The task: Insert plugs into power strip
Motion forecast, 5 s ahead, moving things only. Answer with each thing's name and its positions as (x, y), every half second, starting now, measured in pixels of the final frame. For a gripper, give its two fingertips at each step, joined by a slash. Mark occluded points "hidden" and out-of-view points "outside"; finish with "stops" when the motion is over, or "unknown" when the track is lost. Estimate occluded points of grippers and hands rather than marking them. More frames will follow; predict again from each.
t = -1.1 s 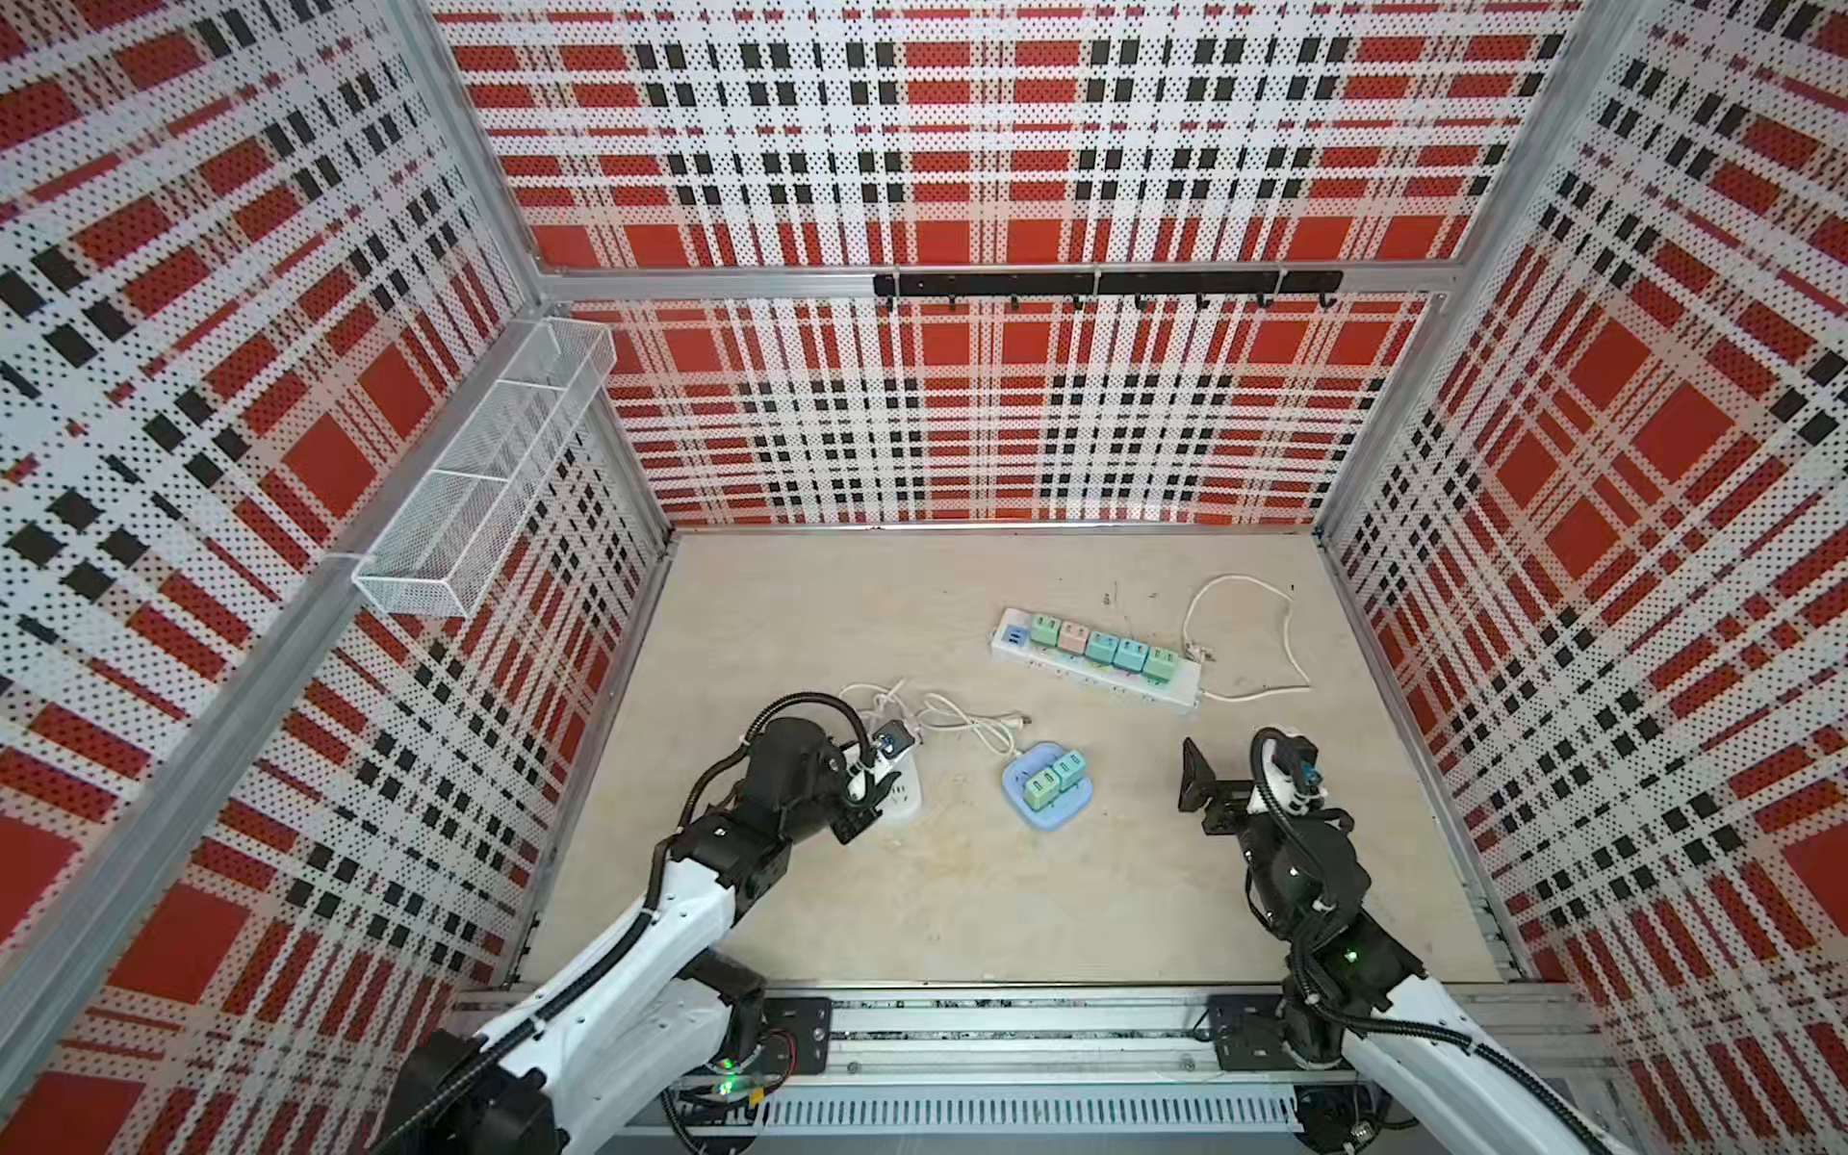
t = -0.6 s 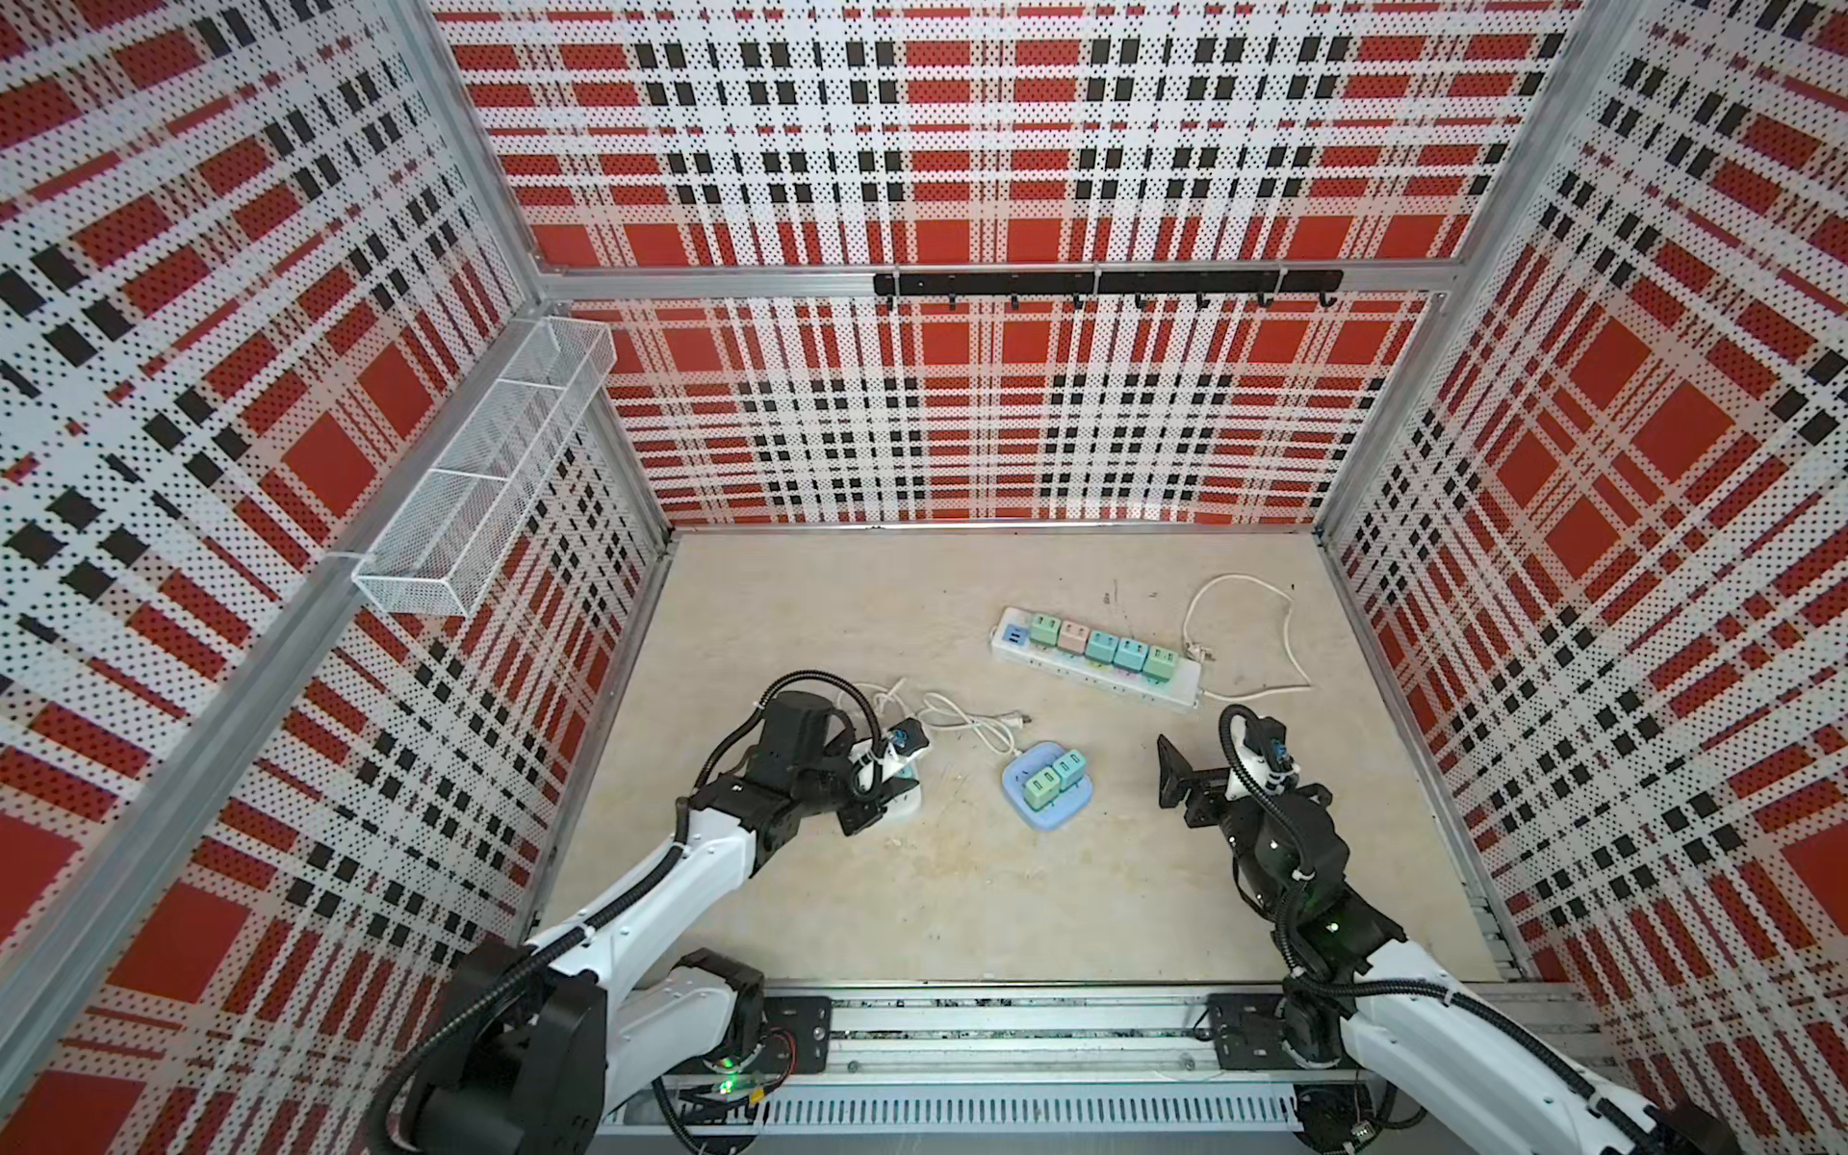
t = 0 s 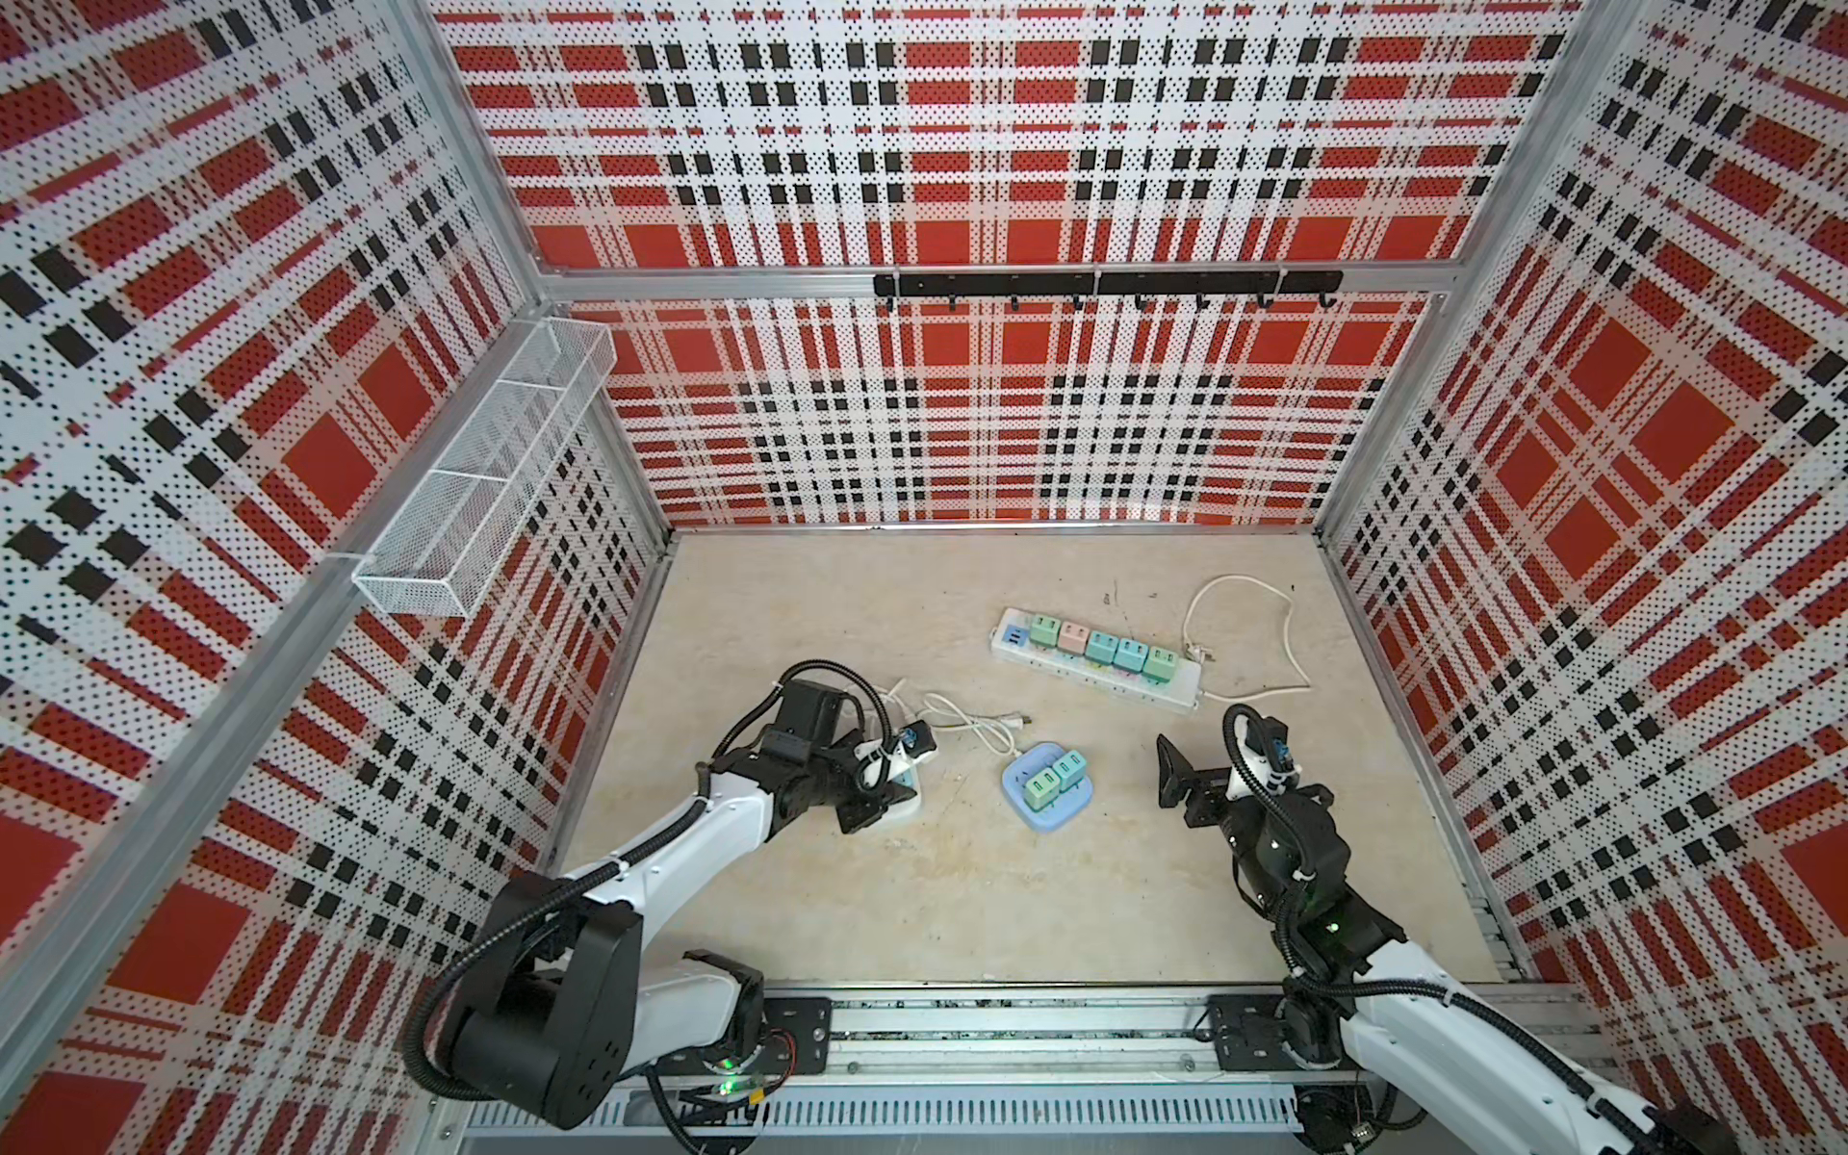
robot's left gripper: (906, 773)/(912, 795) (910, 765)/(916, 787) (912, 771)/(919, 792) (941, 784)/(947, 807) (943, 762)/(951, 783) (938, 763)/(948, 788) (926, 733)/(951, 779) (929, 752)/(946, 782) (933, 764)/(937, 772) (909, 714)/(931, 736) (864, 729)/(895, 728)
robot's right gripper: (1161, 737)/(1233, 731) (1161, 736)/(1233, 729) (1162, 736)/(1234, 729) (1162, 737)/(1234, 729) (1162, 737)/(1234, 730) (1163, 737)/(1233, 730) (1155, 734)/(1223, 723) (1158, 744)/(1225, 730) (1161, 747)/(1228, 733) (1124, 723)/(1170, 710) (956, 700)/(993, 687)

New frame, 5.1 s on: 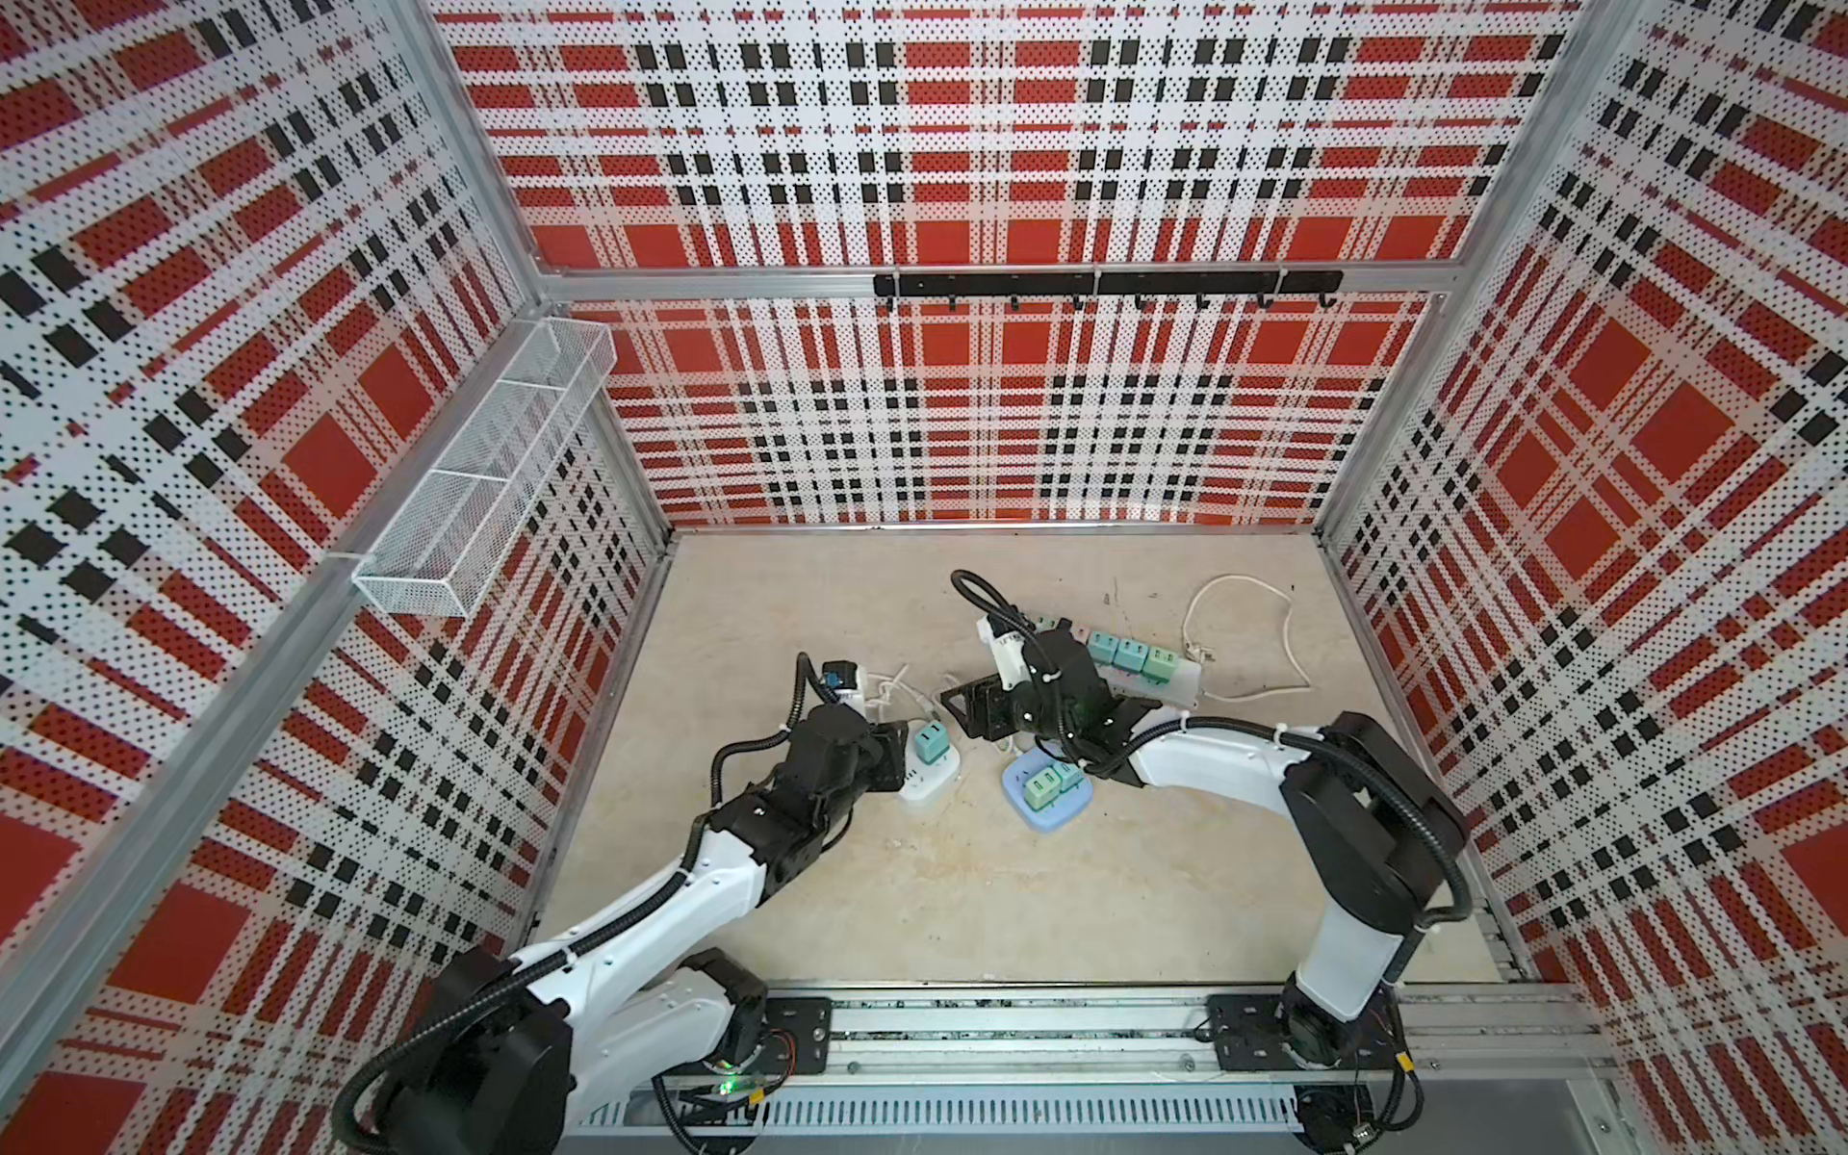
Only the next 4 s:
robot's left gripper: (874, 728)/(905, 726) (897, 738)/(927, 735) (909, 737)/(938, 735) (912, 765)/(938, 764) (902, 738)/(941, 738) (756, 666)/(836, 662) (739, 701)/(813, 699) (750, 680)/(821, 682) (740, 667)/(813, 664)
robot's right gripper: (940, 699)/(974, 687) (924, 724)/(946, 715) (931, 724)/(943, 719) (930, 729)/(941, 725) (932, 733)/(971, 718) (1184, 572)/(1259, 588) (1209, 697)/(1283, 701) (1221, 674)/(1294, 682) (1221, 673)/(1295, 681)

